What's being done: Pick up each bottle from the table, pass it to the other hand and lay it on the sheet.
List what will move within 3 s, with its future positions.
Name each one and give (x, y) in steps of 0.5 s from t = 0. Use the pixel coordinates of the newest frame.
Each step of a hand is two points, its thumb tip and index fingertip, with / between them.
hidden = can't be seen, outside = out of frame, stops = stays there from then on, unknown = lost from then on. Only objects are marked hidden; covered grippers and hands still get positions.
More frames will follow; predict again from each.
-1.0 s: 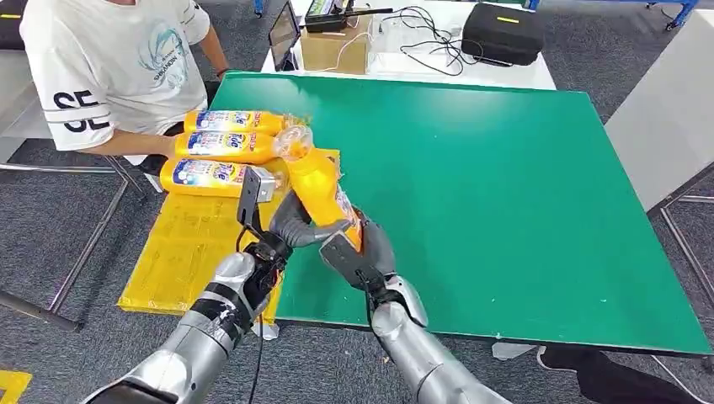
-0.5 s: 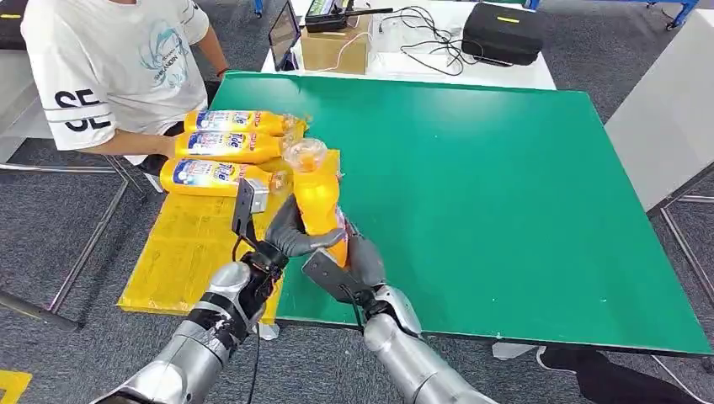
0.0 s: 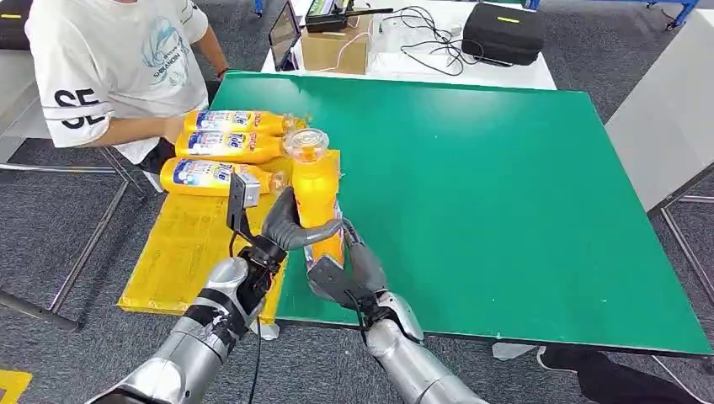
orange detergent bottle: (317, 199) (287, 192) (233, 202) (215, 232) (215, 232) (219, 232) (223, 227)
left robot hand: (341, 222)/(298, 184) (311, 206)/(267, 171) (251, 224)/(236, 176) (232, 248)/(243, 214) (232, 248)/(245, 215) (245, 249)/(255, 204) (258, 238)/(267, 192)
right robot hand: (309, 275)/(344, 221) (327, 269)/(359, 209) (348, 251)/(388, 196) (346, 248)/(386, 192) (340, 247)/(379, 190) stops
human hand on the left: (187, 116)/(194, 126) (276, 46)/(288, 38) (262, 53)/(272, 45) (261, 50)/(272, 40) (210, 62)/(218, 70) (201, 60)/(206, 67) (193, 47)/(202, 56)

